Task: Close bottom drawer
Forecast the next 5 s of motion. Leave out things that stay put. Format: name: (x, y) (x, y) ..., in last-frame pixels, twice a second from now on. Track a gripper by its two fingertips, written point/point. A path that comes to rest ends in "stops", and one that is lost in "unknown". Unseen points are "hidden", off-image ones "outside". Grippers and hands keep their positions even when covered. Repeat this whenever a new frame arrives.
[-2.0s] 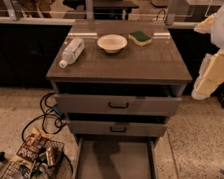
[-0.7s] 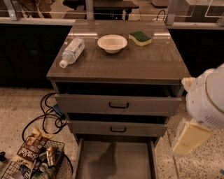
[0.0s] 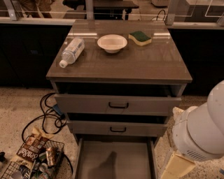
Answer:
white gripper with yellow padded fingers: (174, 109)/(163, 178) (166, 115)/(155, 178) outside outside outside outside outside outside outside outside outside

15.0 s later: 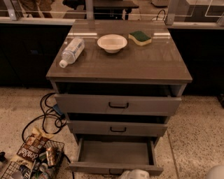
grey drawer with black handle: (116, 156) (116, 154) (116, 152) (116, 151) (116, 151) (116, 150) (116, 149) stops
white gripper with yellow padded fingers: (123, 176)/(121, 178) (122, 172)/(120, 175) (122, 169)/(120, 172) (122, 167)/(120, 169) (123, 165)/(121, 168) (124, 163)/(122, 165) (126, 160)/(124, 162) (125, 158)/(122, 161) stops

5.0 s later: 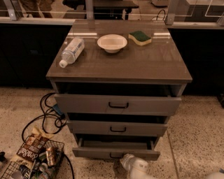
white gripper with yellow padded fingers: (124, 157)/(121, 160) (124, 157)/(121, 160) (124, 157)/(121, 160) (124, 157)/(121, 160) (124, 157)/(121, 160) (125, 156)/(120, 160) (128, 153)/(118, 162) (129, 154)/(114, 171) (129, 154)/(114, 171) (129, 154)/(115, 169) (128, 154)/(118, 163)

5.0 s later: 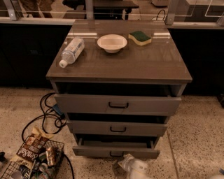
white gripper with yellow padded fingers: (128, 154)/(118, 163) (125, 155)/(120, 160) (123, 156)/(120, 159) (122, 156)/(119, 159) (122, 156)/(119, 159) (122, 156)/(119, 159) (122, 156)/(119, 159) (122, 156)/(119, 159) (122, 156)/(119, 159) (123, 155)/(119, 159) (126, 153)/(115, 163)

